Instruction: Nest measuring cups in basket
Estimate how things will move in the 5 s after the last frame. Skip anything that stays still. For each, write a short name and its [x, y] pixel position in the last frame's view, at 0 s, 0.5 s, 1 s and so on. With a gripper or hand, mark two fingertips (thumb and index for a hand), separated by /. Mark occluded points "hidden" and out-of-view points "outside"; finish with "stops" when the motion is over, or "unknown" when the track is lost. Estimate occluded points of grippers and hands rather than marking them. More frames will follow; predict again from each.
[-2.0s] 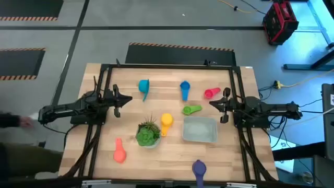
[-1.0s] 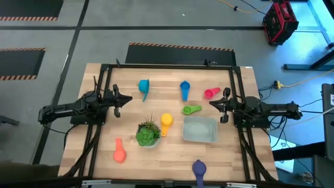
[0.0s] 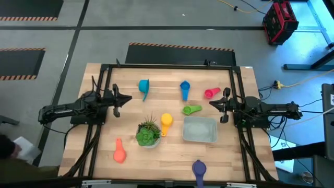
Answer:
white plastic container: [27, 150] [35, 154] [26, 147] hidden hidden hidden hidden [38, 144] [31, 137] hidden hidden
human hand: [21, 148]/[19, 154] [29, 149]/[28, 156] [26, 143]/[25, 150] [16, 137]/[14, 143] outside outside outside [28, 140]/[27, 148] [24, 129]/[25, 134] outside outside
robot's left gripper: [132, 97]/[132, 98] [132, 97]/[132, 98] [132, 98]/[132, 99] [132, 98]/[132, 99] [130, 91]/[131, 97] [131, 86]/[132, 92] [139, 78]/[142, 83] [150, 74]/[154, 79] [152, 73]/[157, 76] [146, 76]/[152, 79] [144, 88]/[149, 90]

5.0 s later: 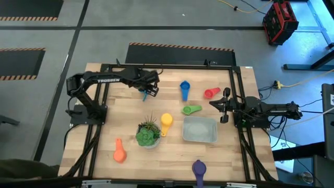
teal measuring cup: [144, 88] [144, 88] [144, 88] [144, 88] [143, 88] [148, 87] [155, 87] [165, 91] [174, 98] [175, 100] [175, 102]
white plastic container: hidden [5, 149] [2, 148] [42, 163] [30, 141] [17, 148] [22, 149] [34, 147] [34, 157] [22, 145] [13, 147]
human hand: outside outside outside [28, 158]/[24, 167] [22, 142]/[23, 149] [5, 147]/[6, 153] [12, 146]/[14, 154] [31, 138]/[30, 145] [23, 153]/[23, 161] [8, 144]/[9, 151] [5, 145]/[9, 152]
robot's left gripper: [144, 88]/[149, 90] [142, 96]/[147, 99] [143, 98]/[148, 101] [142, 99]/[146, 100] [144, 99]/[144, 99] [149, 98]/[149, 98] [154, 97]/[154, 97] [163, 103]/[163, 103] [168, 110]/[168, 110] [168, 111]/[168, 112] [167, 114]/[167, 114]
robot's right gripper: [209, 103]/[209, 102] [209, 103]/[209, 102] [209, 103]/[209, 102] [209, 103]/[209, 102] [209, 103]/[209, 102] [209, 103]/[209, 102] [209, 104]/[210, 100] [214, 95]/[216, 89] [213, 90]/[215, 83] [196, 87]/[198, 80] [180, 94]/[180, 87]

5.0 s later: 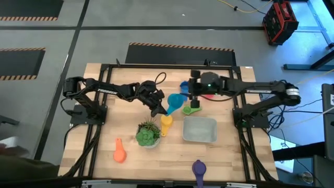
teal measuring cup: [175, 102] [175, 103] [175, 103] [175, 103] [175, 103] [179, 104] [184, 104] [191, 118] [198, 132] [199, 138] [197, 132]
white plastic container: [13, 147] [15, 143] [23, 148] [10, 143] [10, 143] [11, 143] [11, 142] [19, 146] [22, 144] [15, 141] [16, 144]
human hand: [5, 145]/[9, 152] [9, 141]/[9, 148] [10, 145]/[10, 153] outside [10, 140]/[11, 148] [11, 139]/[11, 146] [13, 138]/[10, 144] [13, 142]/[12, 148] [14, 138]/[14, 145] [16, 135]/[16, 142] [17, 138]/[16, 144]
robot's left gripper: [167, 114]/[167, 114] [167, 114]/[167, 114] [167, 114]/[167, 114] [167, 114]/[167, 114] [167, 114]/[167, 114] [168, 111]/[168, 113] [168, 109]/[168, 112] stops
robot's right gripper: [180, 94]/[180, 87] [175, 98]/[174, 92] [174, 97]/[174, 93] [174, 98]/[174, 94] [174, 96]/[174, 96] [175, 96]/[175, 96] [187, 95]/[187, 95] [193, 105]/[193, 105] [202, 123]/[202, 123] [203, 129]/[203, 129] [203, 123]/[203, 123]

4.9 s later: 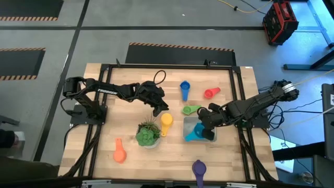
white plastic container: [15, 143] [20, 146] [25, 146] [25, 145] [22, 147] [20, 147] [19, 148] [22, 148] stops
human hand: [18, 137]/[17, 144] [15, 141]/[14, 148] [15, 142]/[13, 149] [14, 141]/[13, 149] [13, 142]/[11, 150] [13, 143]/[11, 151] [14, 144]/[11, 151] stops

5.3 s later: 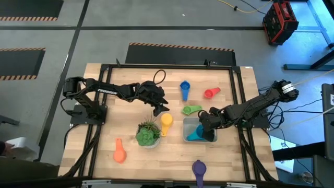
robot's left gripper: [168, 104]/[169, 110] [168, 103]/[170, 110] [168, 102]/[170, 110] [174, 100]/[175, 110] [175, 97]/[175, 109] [173, 98]/[174, 111] [171, 103]/[173, 114] [169, 108]/[171, 119] [169, 111]/[171, 122] [169, 112]/[170, 123] [168, 114]/[169, 124]
robot's right gripper: [203, 130]/[205, 124] [202, 130]/[204, 123] [204, 129]/[205, 123] [205, 126]/[205, 120] [202, 121]/[203, 114] stops

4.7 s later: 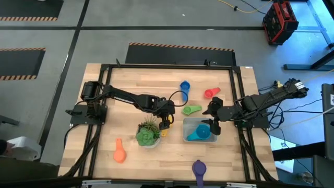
white plastic container: [24, 149] [23, 149] [23, 149] [23, 149] [22, 149] [18, 147] [24, 148] [20, 150] [8, 160] [6, 165] [2, 166]
robot's left gripper: [169, 112]/[170, 123] [168, 114]/[169, 125] [168, 114]/[169, 125] [168, 113]/[170, 123] [172, 112]/[174, 122] [172, 112]/[174, 122] [172, 112]/[174, 121] [172, 112]/[173, 120] [170, 109]/[171, 118] [173, 117]/[173, 126] [179, 115]/[180, 124]

